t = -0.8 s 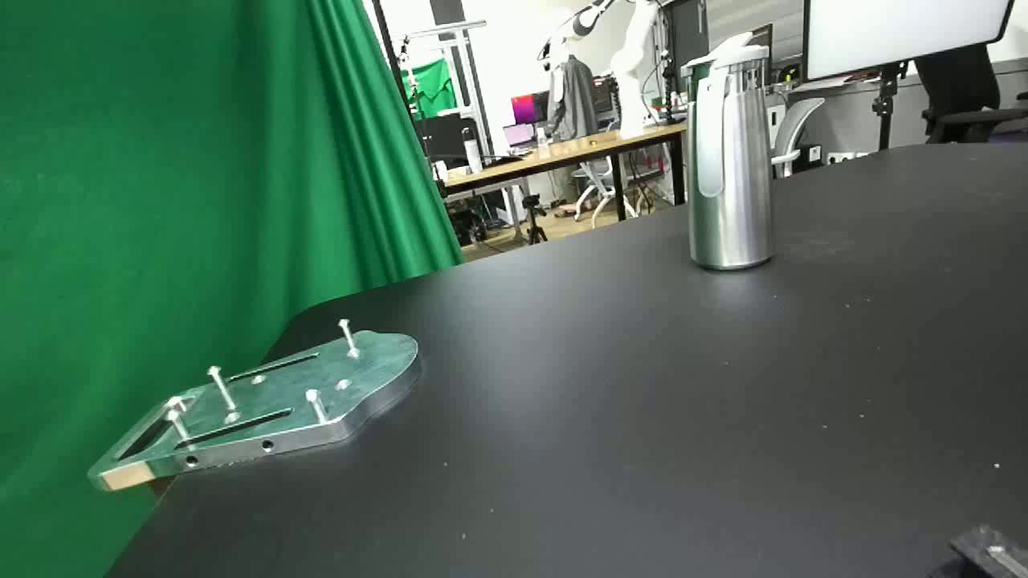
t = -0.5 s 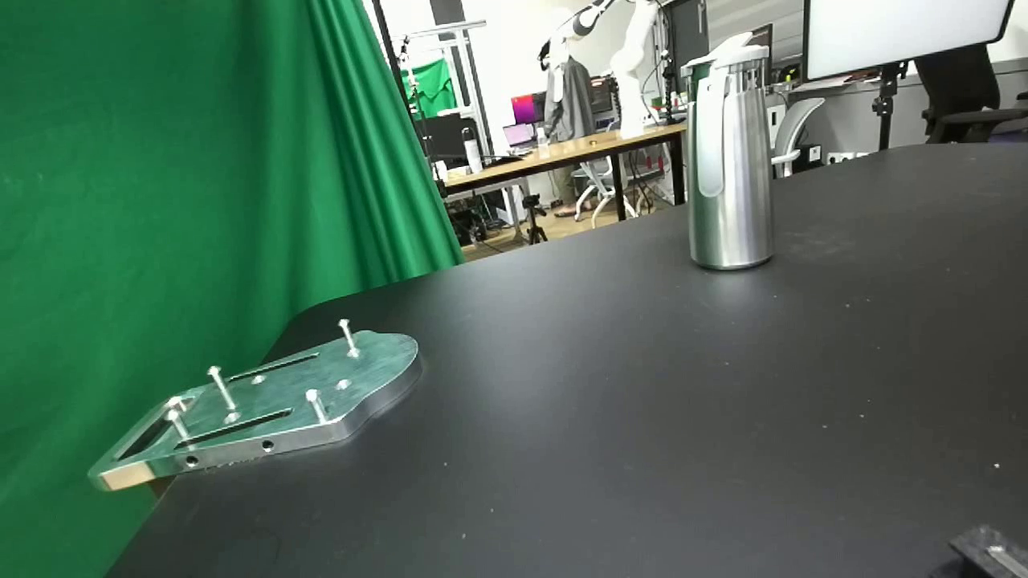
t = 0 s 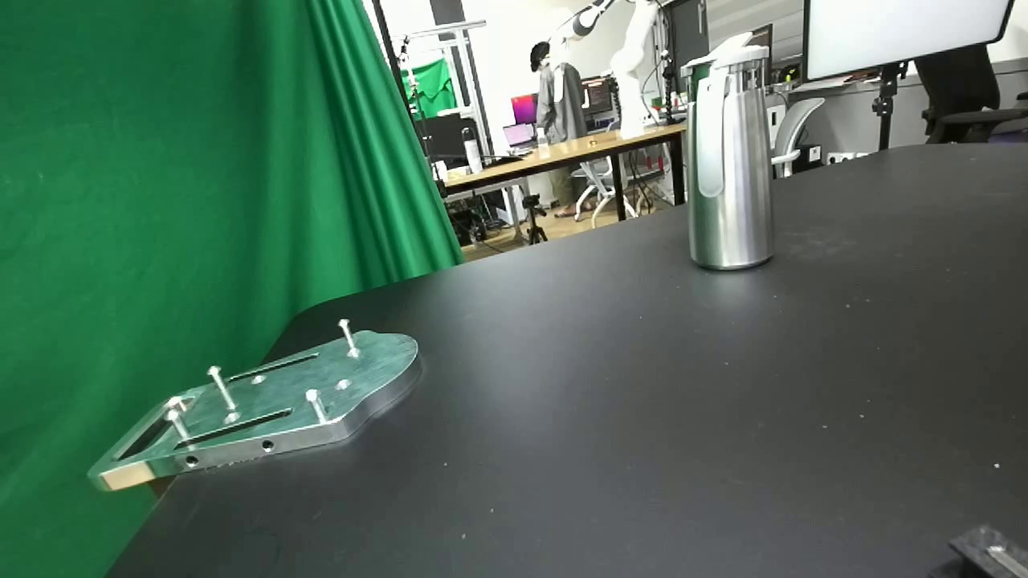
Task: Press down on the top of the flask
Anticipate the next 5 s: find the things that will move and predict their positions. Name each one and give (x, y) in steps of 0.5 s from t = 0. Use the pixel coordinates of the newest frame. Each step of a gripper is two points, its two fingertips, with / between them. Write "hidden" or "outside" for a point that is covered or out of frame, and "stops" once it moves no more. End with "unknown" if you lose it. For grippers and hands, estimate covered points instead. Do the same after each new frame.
black robot gripper: outside outside outside outside outside outside (729, 6)/(742, 3) (737, 29)/(749, 26) (741, 45)/(754, 42) (735, 29)/(748, 26) outside

